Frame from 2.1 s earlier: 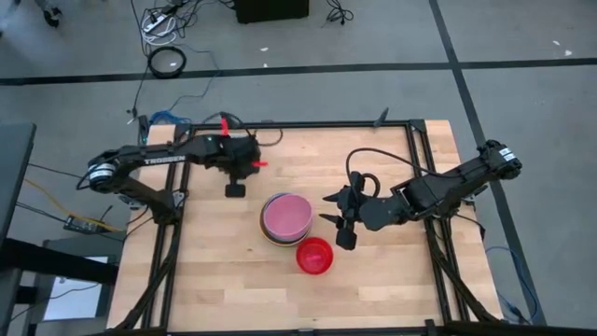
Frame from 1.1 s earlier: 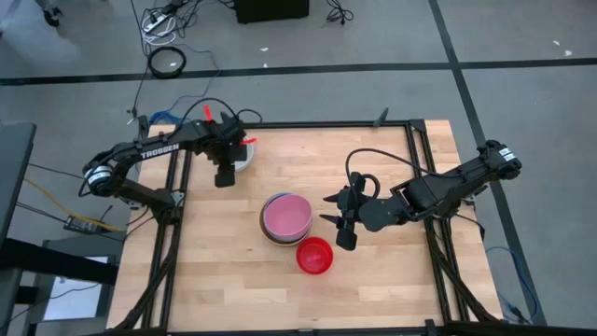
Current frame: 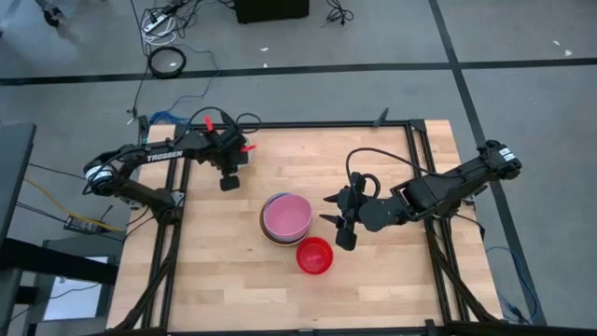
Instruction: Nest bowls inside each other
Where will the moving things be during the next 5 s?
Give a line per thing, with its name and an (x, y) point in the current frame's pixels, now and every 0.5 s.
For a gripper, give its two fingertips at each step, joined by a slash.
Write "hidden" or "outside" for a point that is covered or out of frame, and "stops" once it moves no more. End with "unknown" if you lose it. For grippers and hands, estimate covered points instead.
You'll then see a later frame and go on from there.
white bowl: (231, 150) (253, 151) (273, 187) (280, 201) (285, 208) (288, 213) stops
robot's left gripper: (237, 168)/(237, 169) (253, 164)/(253, 164) (265, 207)/(265, 208) (276, 226)/(275, 228) (276, 229)/(275, 235) (277, 225)/(276, 232) (277, 225)/(277, 232) (277, 225)/(276, 232) (258, 222)/(258, 228) (272, 249)/(271, 256) (302, 269)/(301, 276)
robot's right gripper: (321, 215)/(324, 201) (320, 213)/(324, 199) (320, 212)/(324, 198) (320, 212)/(324, 199) (316, 223)/(320, 210) (304, 239)/(307, 226) (296, 229)/(300, 217) (295, 232)/(298, 221) (329, 223)/(334, 213) (365, 213)/(372, 204) (368, 211)/(374, 202)

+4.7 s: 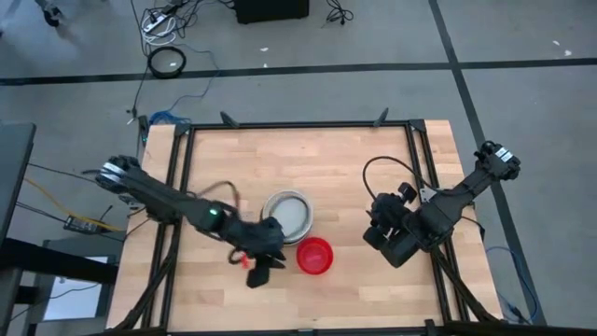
translucent pink-red bowl: (314, 256) (314, 256) (314, 256) (314, 256) (314, 256) (314, 256) (314, 256) (314, 256) (317, 259) (326, 260) (340, 256)
orange bowl: (314, 256) (314, 256) (314, 256) (314, 256) (314, 256) (314, 256) (314, 256) (314, 256) (317, 259) (326, 260) (340, 256)
robot's left gripper: (285, 260)/(284, 267) (304, 266)/(302, 273) (300, 247)/(299, 254) (290, 227)/(290, 235) (275, 215)/(276, 223) stops
robot's right gripper: (368, 211)/(375, 202) (368, 212)/(374, 202) (362, 221)/(368, 212) (344, 238)/(350, 231) (332, 249)/(337, 242) (330, 250)/(335, 244) (330, 249)/(335, 242) (329, 252)/(334, 246) (330, 251)/(332, 249) (334, 246)/(334, 246) (348, 241)/(348, 241)

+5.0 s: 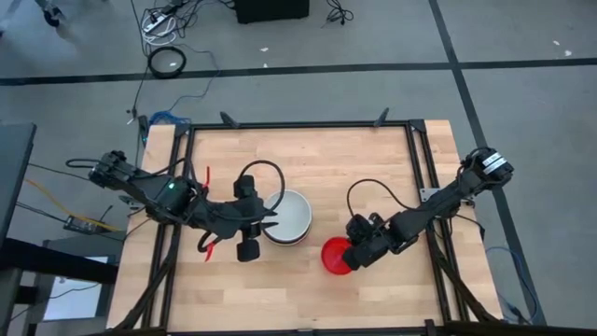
translucent pink-red bowl: (340, 256) (341, 248) (341, 246) (340, 244) (347, 245) (348, 252) stops
orange bowl: (340, 256) (341, 248) (341, 246) (340, 244) (347, 245) (348, 252) stops
robot's right gripper: (348, 241)/(348, 241) (350, 233)/(350, 233) (349, 232)/(349, 232) (349, 229)/(349, 229) (356, 231)/(356, 231) (356, 240)/(357, 238) (357, 240)/(359, 236) (356, 240)/(359, 234) (357, 240)/(359, 237) (358, 240)/(358, 240) (356, 235)/(356, 235)

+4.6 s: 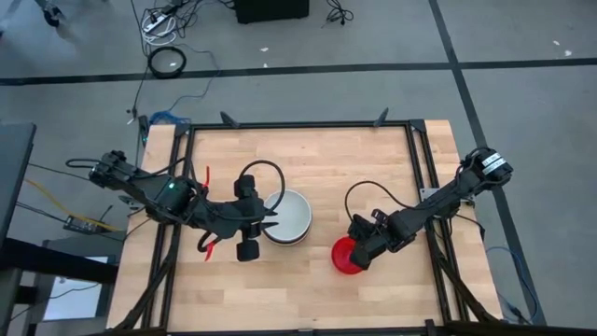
translucent pink-red bowl: (350, 255) (347, 251) (343, 247) (341, 240) (316, 232) (293, 216) (289, 216) stops
orange bowl: (350, 255) (347, 251) (344, 247) (352, 234) stops
robot's right gripper: (357, 240)/(357, 240) (353, 236)/(353, 236) (352, 233)/(352, 233) (354, 225)/(354, 225) (327, 211)/(327, 211) (302, 201)/(302, 201) (297, 207)/(299, 203) (333, 206)/(337, 200) (366, 224)/(371, 218) (364, 229)/(370, 221) (367, 225)/(367, 225)

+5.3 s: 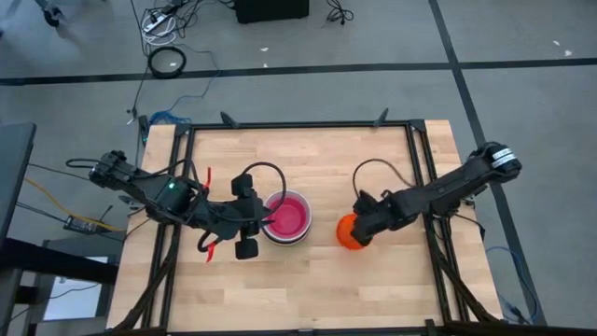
orange bowl: (354, 231) (325, 220) (297, 209) (290, 211) (288, 217) stops
robot's left gripper: (274, 212)/(274, 220) (274, 212)/(275, 220) (274, 210)/(275, 218) (274, 208)/(275, 216) (274, 207)/(275, 216) (265, 194)/(266, 203) (233, 171)/(233, 181) (239, 181)/(239, 192) (213, 159)/(214, 167) (224, 172)/(226, 180) (210, 162)/(212, 169)
robot's right gripper: (365, 219)/(365, 219) (330, 204)/(330, 204) (304, 193)/(304, 193) (300, 199)/(300, 198) (301, 205)/(303, 201) (325, 217)/(324, 209) (364, 218)/(360, 209) (355, 194)/(352, 185) (386, 161)/(384, 152) (382, 184)/(380, 176) (406, 182)/(404, 174)

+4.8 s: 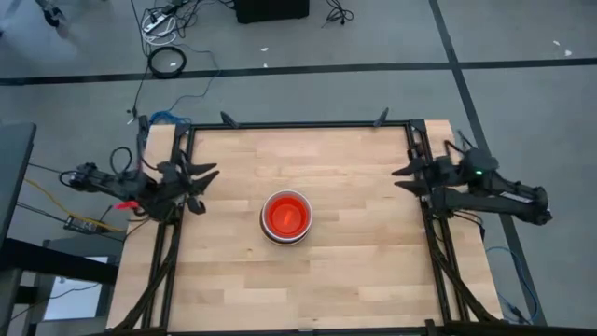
robot's left gripper: (219, 166)/(221, 173) (209, 164)/(210, 170) (221, 174)/(223, 181) (225, 177)/(227, 184) (221, 161)/(225, 166) (226, 166)/(229, 172) (233, 182)/(234, 188) stops
robot's right gripper: (391, 183)/(389, 175) (402, 184)/(400, 176) (381, 193)/(379, 187) (378, 194)/(377, 188) (373, 186)/(373, 179) (373, 182)/(374, 175) (372, 183)/(373, 176) (372, 187)/(372, 181) (372, 190)/(372, 184) (372, 190)/(372, 183) (378, 194)/(377, 187)

